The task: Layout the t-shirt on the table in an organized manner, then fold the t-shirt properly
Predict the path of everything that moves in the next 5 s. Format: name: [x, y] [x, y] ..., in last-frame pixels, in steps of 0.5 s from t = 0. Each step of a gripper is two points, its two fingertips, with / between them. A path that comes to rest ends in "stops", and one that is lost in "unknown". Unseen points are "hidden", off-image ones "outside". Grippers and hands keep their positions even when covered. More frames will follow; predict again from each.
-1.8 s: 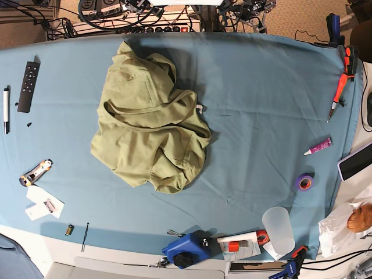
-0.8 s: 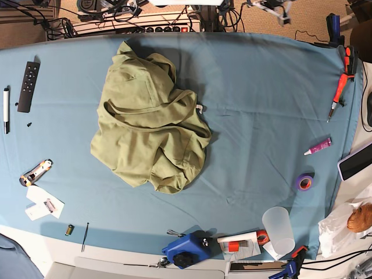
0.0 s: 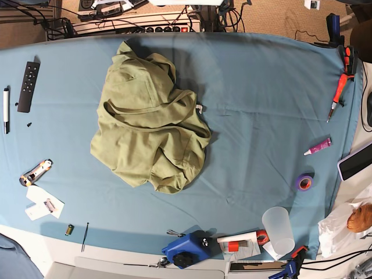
robot's left gripper: outside outside outside [340, 30]/[339, 30] [330, 66]/[319, 62] [305, 79]/[292, 74] [293, 87]/[280, 81] [293, 90]/[279, 84] [293, 92]/[280, 86] [293, 92]/[280, 86] [294, 102]/[280, 97]
robot's right gripper: outside outside [94, 6]/[94, 6] [83, 46]/[83, 46] [66, 58]/[65, 58] [84, 66]/[71, 70] [98, 96]/[85, 101] [98, 102]/[88, 110] [106, 107]/[95, 116] [109, 102]/[101, 108] [95, 130]/[94, 130]

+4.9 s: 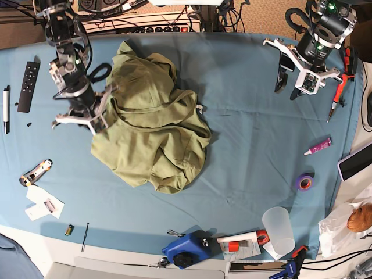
olive green t-shirt: [150, 123] [150, 123] [150, 123] [150, 123] [149, 126] [144, 131] [137, 133] [126, 130] stops
robot's left gripper: [294, 100]/[280, 94] [294, 102]/[281, 97] [294, 103]/[281, 97] [292, 103]/[278, 97] [292, 103]/[278, 97] [288, 102]/[275, 97] [228, 108]/[215, 100] [192, 124]/[178, 111] [172, 142]/[161, 127] [171, 155]/[159, 143] [156, 148]/[155, 147]
robot's right gripper: [97, 124]/[97, 125] [103, 124]/[93, 129] [117, 110]/[104, 119] [117, 101]/[106, 110] [104, 125]/[102, 126] [100, 178]/[99, 179] [79, 165]/[78, 166] [63, 132]/[61, 132] [71, 127]/[69, 127] stops

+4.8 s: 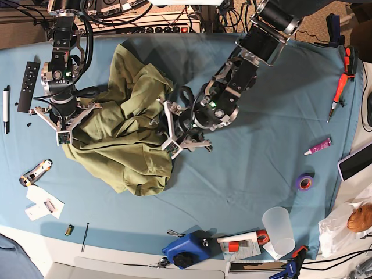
olive green t-shirt: [125, 130] [123, 130] [140, 138] [165, 145] [187, 147] [201, 148] [201, 148] stops
robot's left gripper: [168, 147]/[158, 138] [162, 166]/[161, 166] [210, 205]/[208, 205] [275, 205]/[274, 204] [294, 189]/[292, 189] [261, 206]/[245, 195] [198, 200]/[186, 177] [186, 203]/[174, 181] [194, 195]/[187, 185] [207, 195]/[206, 194] [226, 185]/[224, 184]
robot's right gripper: [72, 126]/[70, 126] [69, 128]/[68, 128] [81, 131]/[71, 133] [66, 148]/[55, 149] [91, 132]/[81, 135] [91, 131]/[81, 134] [91, 130]/[81, 133] [93, 119]/[83, 122] [94, 116]/[84, 120] [96, 115]/[86, 119] [98, 107]/[89, 110]

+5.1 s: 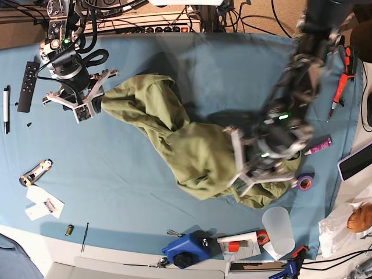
olive green t-shirt: [202, 145] [215, 137] [228, 128] [236, 123] [236, 123] [232, 131] [223, 141] [225, 124] [217, 117] [209, 112] [208, 110]
robot's left gripper: [245, 178]/[243, 177] [300, 140]/[298, 139] [318, 97]/[316, 97] stops
robot's right gripper: [98, 104]/[89, 108] [93, 99]/[83, 103] [106, 82]/[87, 91] [116, 103]/[98, 110] [138, 109]/[123, 116] [124, 162]/[123, 162] [112, 200]/[111, 200] [120, 108]/[120, 109] [121, 58]/[121, 59] [111, 43]/[105, 49] [79, 106]/[68, 112]

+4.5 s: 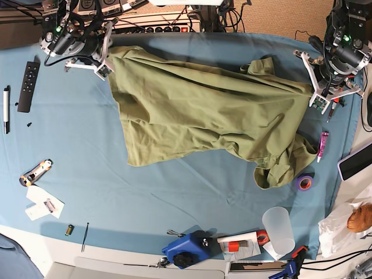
olive green t-shirt: [209, 112] [208, 110] [207, 109] [207, 109] [204, 112] [186, 125] [167, 141] [159, 146] stops
robot's left gripper: [317, 96]/[316, 95] [317, 96]/[316, 95] [317, 96]/[316, 95] [317, 96]/[316, 95] [317, 96]/[316, 95] [325, 108]/[311, 101] [319, 124]/[305, 117] [281, 95]/[269, 85] [264, 101]/[249, 88] [234, 101]/[219, 88] [253, 106]/[245, 101]
robot's right gripper: [111, 43]/[105, 49] [79, 106]/[68, 112] [117, 143]/[107, 147] [148, 151]/[139, 153] [129, 160]/[128, 160] [82, 176]/[81, 176] [61, 196]/[60, 196] [49, 205]/[48, 205] [55, 195]/[45, 195] [48, 205]/[37, 204] [51, 177]/[42, 176]

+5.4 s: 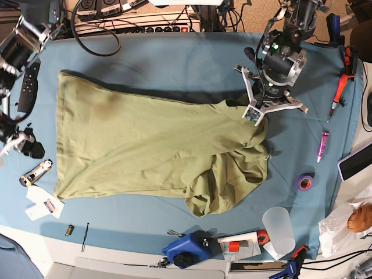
olive green t-shirt: [160, 148] [168, 139] [173, 134] [173, 134] [173, 134] [173, 132] [173, 130] [173, 128] [170, 117] [167, 106] [169, 113]
robot's left gripper: [263, 115]/[262, 114] [264, 72]/[263, 71] [264, 68]/[263, 67] [264, 68]/[263, 67] [264, 68]/[263, 67] [264, 68]/[263, 67] [264, 68]/[263, 67] [264, 68]/[263, 67] [256, 44]/[256, 43] [261, 33]/[260, 33] [284, 65]/[283, 64]
robot's right gripper: [45, 150]/[39, 149] [54, 114]/[49, 114] [80, 85]/[76, 84] [81, 78]/[75, 77] [74, 69]/[65, 69] [72, 71]/[64, 70] [79, 72]/[71, 70] [90, 73]/[89, 73] [56, 72]/[55, 72] [59, 52]/[58, 52] [54, 70]/[53, 70]

